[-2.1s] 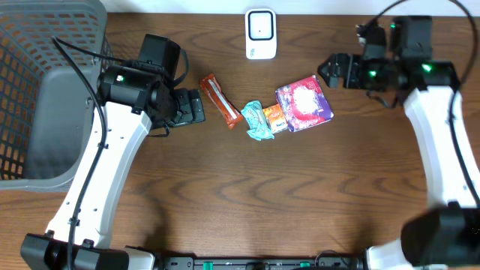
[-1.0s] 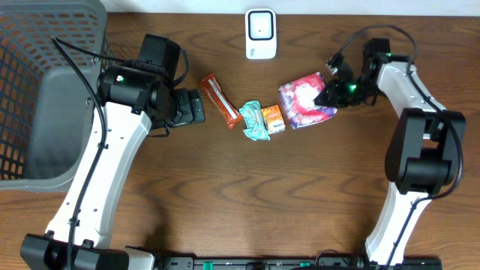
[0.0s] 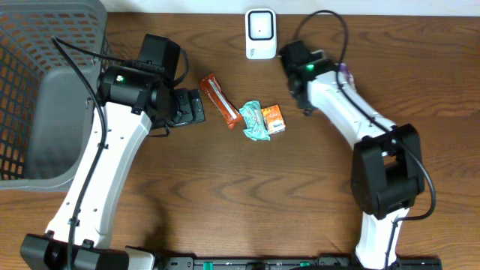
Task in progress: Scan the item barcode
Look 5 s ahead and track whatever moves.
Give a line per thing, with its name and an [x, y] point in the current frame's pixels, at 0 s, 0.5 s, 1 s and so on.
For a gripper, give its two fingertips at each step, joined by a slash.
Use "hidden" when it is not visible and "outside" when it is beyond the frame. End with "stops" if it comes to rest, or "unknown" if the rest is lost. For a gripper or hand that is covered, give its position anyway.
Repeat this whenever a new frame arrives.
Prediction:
pink and purple packet: [336, 83] [311, 97] [311, 97] [311, 97] [319, 98] [356, 96] [331, 98] [305, 100] [303, 93] [288, 59] [267, 25]
right gripper: [324, 81]/[330, 78] [297, 66]/[309, 72] [305, 82]/[315, 89] [313, 98]/[321, 105] [328, 102]/[331, 106] [345, 96]/[351, 94] [332, 83]/[335, 90] [319, 69]/[319, 85] [308, 96]/[314, 101] [293, 67]/[298, 71] [271, 35]/[275, 42]

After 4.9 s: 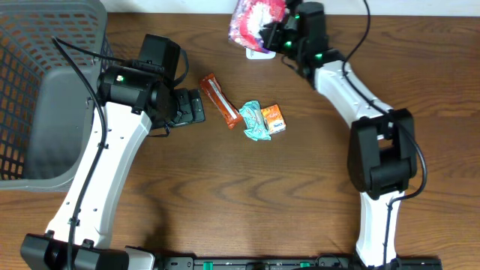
pink and purple packet: [257, 22] [311, 33] [391, 67] [425, 81] stops
small orange packet: [273, 119] [273, 119] [273, 119] [273, 119] [273, 119] [273, 119] [273, 119] [274, 118] [283, 94] [279, 59] [270, 23]
right gripper: [260, 33]/[264, 40] [316, 45]/[320, 50] [393, 63]/[397, 73] [386, 73]/[392, 83] [322, 76]/[329, 83] [279, 103]/[285, 107] [267, 113]/[274, 117] [272, 115]/[277, 117] [282, 90]/[286, 94] [276, 57]/[281, 60] [266, 23]/[272, 26]

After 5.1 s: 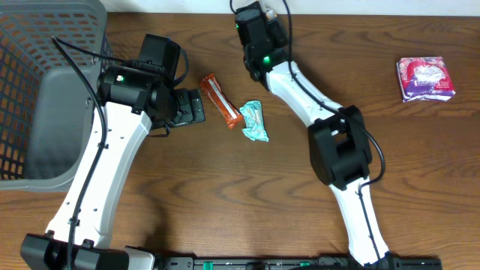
small orange packet: [268, 16] hidden hidden hidden hidden hidden [472, 106] [441, 112] [428, 110] stops
right gripper: [264, 16]/[270, 19] [270, 15]/[275, 16] [263, 16]/[269, 16] [276, 15]/[282, 16] [269, 16]/[275, 16] [363, 45]/[368, 50] [449, 90]/[454, 95] [443, 104]/[447, 112] [452, 80]/[455, 113] [400, 43]/[406, 60] [281, 78]/[289, 85]

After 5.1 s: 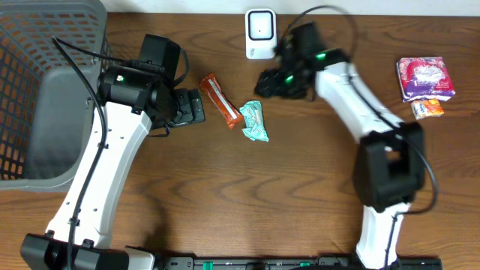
pink and purple packet: [425, 79] [425, 79] [425, 79] [425, 79] [425, 79] [425, 79] [425, 79] [425, 79] [429, 79] [437, 79] [439, 80]
teal packet: [254, 121] [254, 121] [255, 121] [268, 114] [270, 63] [269, 24] [265, 19] [368, 49] [392, 74] [399, 80] hidden
right gripper: [255, 89]/[263, 94] [243, 106]/[246, 122] [248, 112]/[250, 123] [268, 109]/[271, 115] [269, 63]/[274, 68] [266, 26]/[271, 32] [262, 21]/[266, 24] [366, 49]/[371, 57] [384, 68]/[387, 79] [391, 72]/[395, 87] [343, 52]/[348, 67]

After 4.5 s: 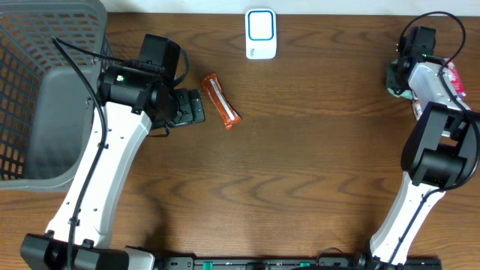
red candy bar: [221, 101] [221, 101] [221, 101] [221, 101] [221, 101] [249, 94] [276, 87] [307, 84] [295, 103] [295, 103] [286, 72]
right gripper: [391, 72]/[395, 87] [343, 52]/[348, 67] [295, 32]/[301, 48] [231, 75]/[240, 85] [215, 95]/[223, 103] [242, 94]/[249, 97] [269, 93]/[276, 91] [297, 84]/[303, 83] [279, 99]/[291, 97] [295, 75]/[299, 86] [284, 57]/[287, 66]

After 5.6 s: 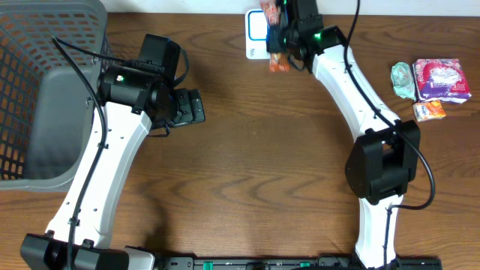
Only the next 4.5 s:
red candy bar: [275, 35] [313, 35] [381, 57] [414, 77] [411, 83] stops
right gripper: [270, 36]/[273, 42] [305, 36]/[309, 42] [367, 54]/[374, 59] [407, 61]/[417, 67] [416, 55]/[422, 69] [417, 94]/[411, 121] [385, 195]/[383, 229] [390, 202]/[385, 238] [379, 189]/[376, 228] [368, 176]/[367, 218]

